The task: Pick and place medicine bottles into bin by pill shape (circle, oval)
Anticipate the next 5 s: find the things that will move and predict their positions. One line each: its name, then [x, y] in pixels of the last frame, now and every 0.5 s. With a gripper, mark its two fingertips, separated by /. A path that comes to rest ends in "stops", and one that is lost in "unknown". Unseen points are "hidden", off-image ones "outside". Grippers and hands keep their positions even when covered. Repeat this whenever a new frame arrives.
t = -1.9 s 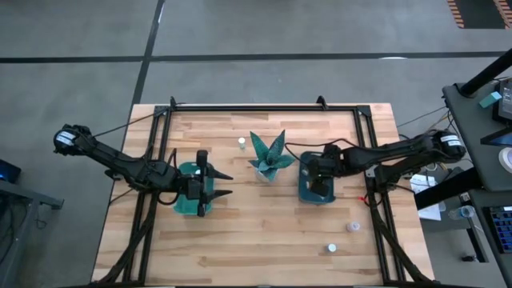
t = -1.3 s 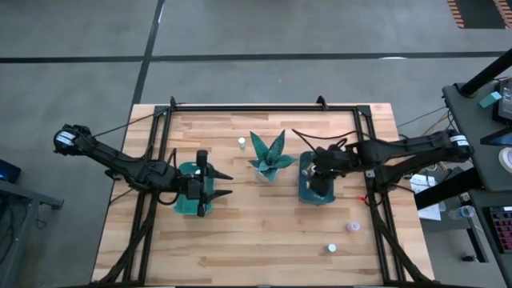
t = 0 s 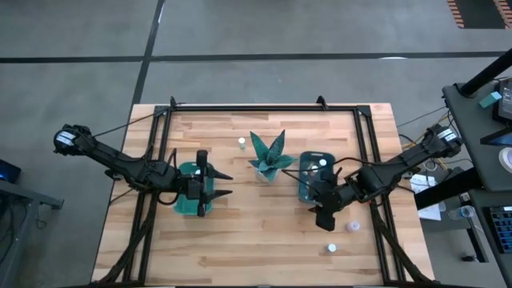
wide lavender-capped medicine bottle: [353, 226] [353, 226] hidden hidden hidden hidden hidden hidden [308, 215] [297, 198] [284, 186]
robot's left gripper: [233, 179]/[233, 190] [233, 175]/[233, 186] [232, 168]/[233, 179] [230, 138]/[234, 148] [230, 134]/[234, 144] [230, 134]/[234, 144] [230, 134]/[234, 144] [231, 138]/[235, 148] [231, 158]/[233, 169] [230, 162]/[233, 174] [240, 171]/[242, 182]
robot's right gripper: [309, 210]/[311, 201] [314, 225]/[317, 217] [342, 233]/[345, 224] [351, 222]/[357, 216] [352, 226]/[362, 220] [352, 231]/[362, 224] [351, 231]/[356, 228] [333, 222]/[335, 216] [330, 230]/[325, 220] [318, 210]/[314, 200] [289, 191]/[289, 182]

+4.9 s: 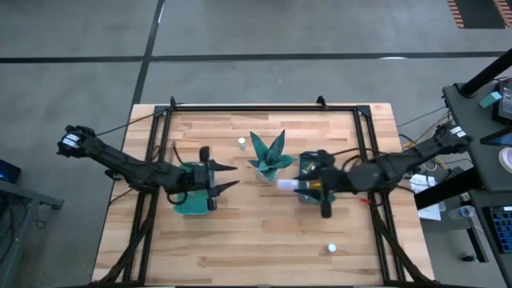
wide lavender-capped medicine bottle: [288, 185] [266, 191] [258, 200] stops
robot's left gripper: [238, 168]/[239, 180] [240, 186]/[240, 196] [242, 193]/[242, 205] [249, 191]/[250, 205] [258, 197]/[258, 208] [260, 197]/[260, 204] [260, 198]/[258, 206] [260, 196]/[258, 204] [260, 195]/[259, 203] [261, 192]/[259, 203] [262, 188]/[259, 207]
robot's right gripper: [295, 189]/[294, 181] [273, 195]/[272, 187] [263, 203]/[261, 195] [262, 202]/[260, 195] [262, 202]/[260, 195] [264, 203]/[261, 190] [273, 206]/[270, 190] [262, 206]/[261, 191] [252, 206]/[252, 192] stops

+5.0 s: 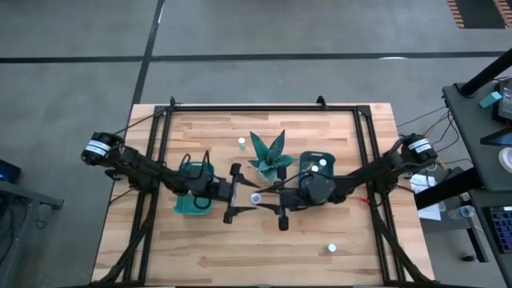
wide lavender-capped medicine bottle: [256, 198] [265, 194] [265, 192] [265, 190] [262, 187] [246, 185] [213, 183] [202, 181] stops
robot's left gripper: [262, 188]/[259, 207] [258, 184]/[255, 203] [264, 182]/[264, 200] [266, 184]/[266, 196] [266, 185]/[266, 192] [249, 180]/[251, 187] [212, 178]/[215, 184] [205, 177]/[208, 182] stops
robot's right gripper: [254, 202]/[253, 194] [265, 198]/[265, 190] [265, 195]/[265, 187] [264, 195]/[265, 186] [264, 196]/[265, 185] [267, 197]/[268, 180] stops

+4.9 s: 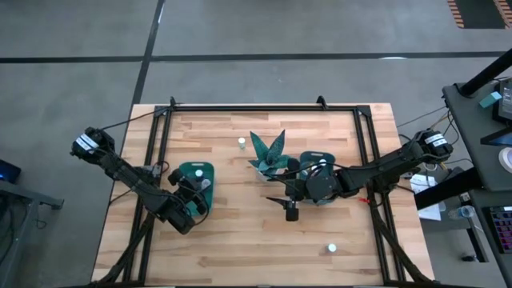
robot's left gripper: [204, 178]/[210, 185] [204, 177]/[211, 187] [210, 169]/[216, 179] [227, 148]/[232, 159] [241, 135]/[245, 145] [242, 133]/[246, 143] [243, 137]/[245, 141] [244, 140]/[244, 141] [235, 151]/[236, 151] [240, 152]/[241, 153] [237, 151]/[244, 154]
robot's right gripper: [266, 197]/[267, 181] [266, 197]/[268, 181] [270, 196]/[271, 181] [285, 191]/[285, 178] [291, 193]/[291, 179] stops

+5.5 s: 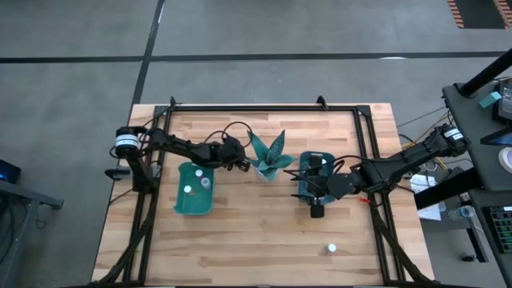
small white-capped medicine bottle: hidden hidden [226, 124] [246, 166] [262, 174] [265, 175] [269, 176] [274, 176] [273, 176] [274, 176] [290, 176]
robot's left gripper: [236, 152]/[242, 155] [236, 149]/[238, 151] [226, 123]/[228, 125] [247, 164]/[247, 167] [261, 173]/[261, 177] [266, 175]/[266, 179] [268, 176]/[268, 180] [274, 176]/[273, 180] [274, 175]/[273, 180] [269, 170]/[268, 184] [258, 167]/[257, 182]
robot's right gripper: [291, 194]/[291, 181] [291, 194]/[291, 181] [287, 194]/[287, 180] [276, 196]/[276, 181] [270, 188]/[272, 174] [267, 182]/[269, 168] [267, 180]/[269, 166] [267, 181]/[269, 167] [268, 178]/[269, 171] [268, 178]/[269, 171] [284, 176]/[285, 169]

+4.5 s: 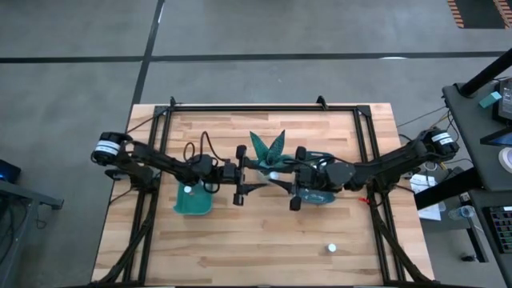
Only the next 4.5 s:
small white-capped medicine bottle: [274, 176] [290, 176] [306, 177] [317, 172] [325, 168] stops
robot's left gripper: [269, 170]/[268, 184] [258, 167]/[257, 182] [256, 167]/[255, 181] [256, 166]/[255, 180] [256, 164]/[255, 178] [255, 163]/[256, 177] [255, 163]/[256, 177] [255, 164]/[255, 178] [255, 178]/[254, 192] [248, 207]/[243, 223]
robot's right gripper: [268, 178]/[269, 171] [284, 176]/[285, 169] [300, 179]/[301, 173] [314, 173]/[316, 168] [320, 167]/[323, 163] [321, 168]/[325, 162] [318, 169]/[323, 162] [319, 184]/[322, 178] [318, 229]/[321, 224] [338, 258]/[345, 252]

